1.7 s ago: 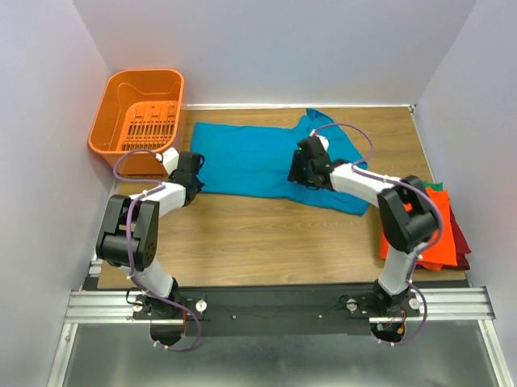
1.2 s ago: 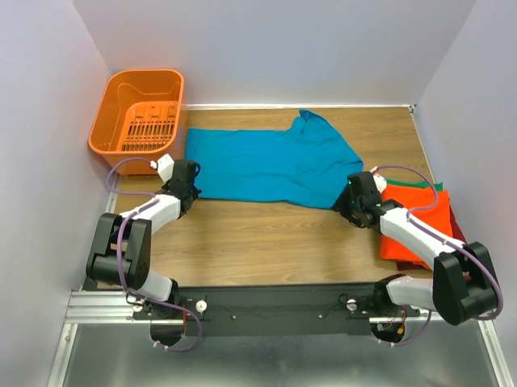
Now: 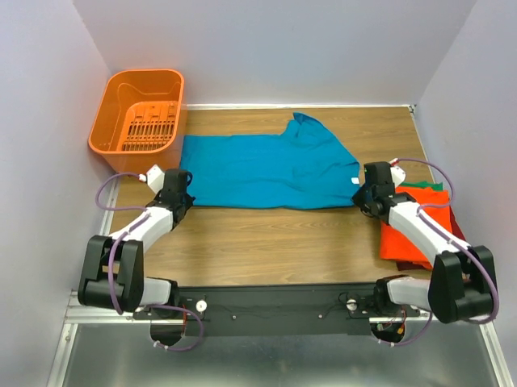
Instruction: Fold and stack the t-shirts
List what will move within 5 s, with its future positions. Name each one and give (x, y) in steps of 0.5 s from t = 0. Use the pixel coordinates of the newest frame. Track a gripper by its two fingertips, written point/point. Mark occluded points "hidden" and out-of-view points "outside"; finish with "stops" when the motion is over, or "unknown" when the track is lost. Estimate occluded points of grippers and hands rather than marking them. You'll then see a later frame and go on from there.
teal t-shirt: (272, 168) (271, 178) (270, 187) (270, 193) (273, 199) (274, 203) stops
robot's left gripper: (185, 201)/(185, 201) (177, 211)/(177, 211) (174, 212)/(174, 212) (173, 218)/(173, 218) (178, 221)/(178, 221) (173, 209)/(178, 202) (185, 169)/(191, 164) (186, 151)/(191, 148) (188, 155)/(193, 152) (187, 159)/(192, 157) (190, 159)/(190, 159)
robot's right gripper: (357, 200)/(357, 200) (358, 210)/(358, 210) (356, 220)/(356, 220) (358, 226)/(358, 226) (359, 228)/(366, 234) (341, 210)/(362, 225) (331, 166)/(352, 179) (324, 149)/(345, 159) (323, 150)/(343, 159) (322, 152)/(342, 161) (321, 154)/(341, 163)

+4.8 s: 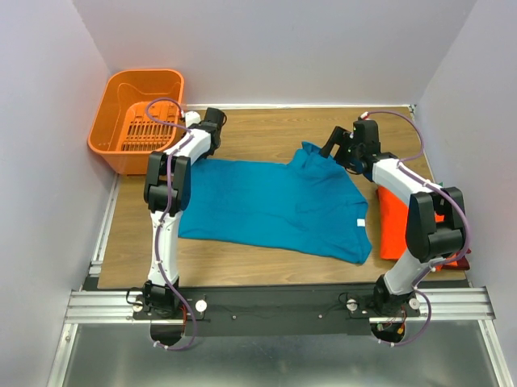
teal t-shirt: (275, 206) (275, 206) (275, 206) (275, 206) (275, 206) (275, 206) (275, 206) (275, 208) (275, 211) (275, 218) (275, 220)
robot's left gripper: (190, 158)/(190, 158) (189, 157)/(189, 157) (190, 158)/(190, 158) (191, 158)/(191, 158) (191, 157)/(191, 157) (191, 157)/(191, 157) (192, 159)/(192, 159) (190, 156)/(190, 156) (186, 165)/(186, 165) (181, 173)/(181, 173) (182, 185)/(182, 185)
robot's right gripper: (321, 153)/(341, 162) (320, 155)/(339, 164) (316, 146)/(334, 153) (310, 142)/(328, 145) (299, 146)/(314, 146) (314, 143)/(314, 143) (330, 140)/(330, 140) (344, 151)/(344, 151) (351, 168)/(351, 168) (351, 183)/(351, 183) (349, 192)/(349, 192)

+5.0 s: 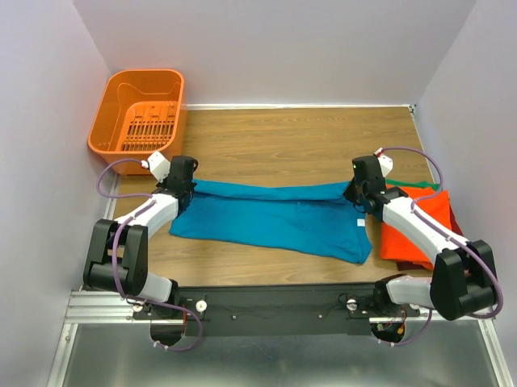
robot's left gripper: (182, 185)/(182, 185) (180, 188)/(180, 188) (178, 200)/(186, 193) (183, 184)/(191, 177) (200, 189)/(207, 184) (200, 189)/(208, 184) (201, 189)/(209, 184) (201, 188)/(209, 183) (201, 188)/(209, 183) (215, 183)/(223, 180) (277, 179)/(286, 180)
robot's right gripper: (349, 192)/(349, 192) (350, 193)/(350, 193) (338, 199)/(353, 208) (311, 189)/(328, 195) (306, 194)/(321, 198) (309, 193)/(317, 195) (305, 192)/(313, 194) (310, 190)/(310, 190) (306, 206)/(306, 206) (296, 211)/(309, 214) (331, 195)/(342, 200)

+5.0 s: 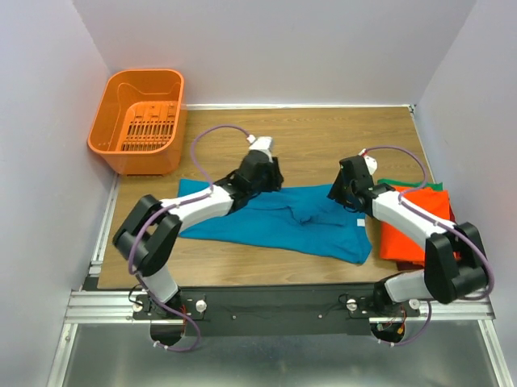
teal t-shirt: (275, 220) (275, 220) (275, 220) (275, 220) (274, 218) (277, 212) (273, 202) (272, 202) (273, 204) (292, 191) (292, 189)
robot's left gripper: (273, 178)/(282, 179) (309, 203)/(317, 205) (307, 216)/(312, 217) (301, 221)/(304, 222) (279, 212)/(283, 213) (271, 226)/(274, 226) (301, 203)/(304, 203) (267, 214)/(271, 214) (270, 235)/(272, 236) (307, 224)/(310, 224) (293, 209)/(296, 209)
robot's right gripper: (330, 194)/(341, 199) (335, 211)/(344, 215) (333, 217)/(343, 221) (333, 219)/(342, 224) (330, 215)/(339, 220) (323, 192)/(332, 197) (300, 147)/(309, 151) (303, 142)/(317, 146) (307, 170)/(320, 174) (300, 144)/(313, 147) (302, 145)/(316, 147)

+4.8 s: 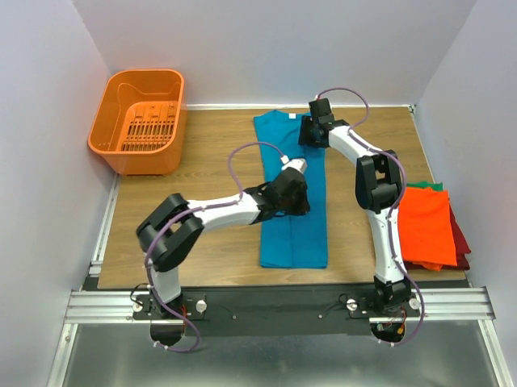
robot's left gripper: (306, 208)/(309, 209) (280, 223)/(284, 223) (269, 209)/(273, 209) (258, 153)/(264, 152) (256, 142)/(262, 141) (258, 144)/(260, 144) (258, 144)/(258, 144) (257, 144)/(257, 144) (253, 141)/(253, 141) (248, 139)/(252, 139) (238, 126)/(245, 125)
robot's right gripper: (301, 144)/(314, 145) (304, 150)/(318, 152) (295, 176)/(309, 179) (291, 203)/(306, 205) (269, 227)/(284, 226) (256, 248)/(269, 244) (262, 258)/(267, 257) (259, 262)/(263, 260) (263, 260)/(263, 260) (253, 261)/(262, 257) (291, 228)/(302, 228)

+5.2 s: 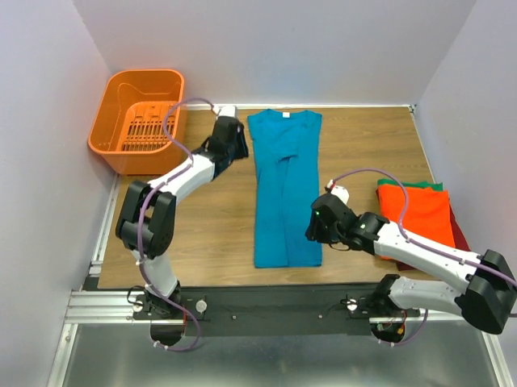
robot's left gripper: (239, 150)/(246, 149) (246, 206)/(252, 205) (260, 226)/(265, 226) (265, 238)/(269, 238) (267, 242)/(272, 242) (267, 244)/(272, 244) (266, 250)/(270, 250) (266, 251)/(268, 251) (264, 252)/(267, 252) (262, 254)/(264, 254) (263, 256)/(263, 256)
robot's right gripper: (306, 233)/(317, 234) (315, 252)/(324, 253) (313, 249)/(320, 250) (309, 245)/(316, 245) (309, 248)/(316, 248) (307, 248)/(314, 247) (310, 254)/(317, 253) (314, 255)/(314, 255) (314, 257)/(318, 257) (316, 258)/(316, 258) (319, 258)/(319, 258)

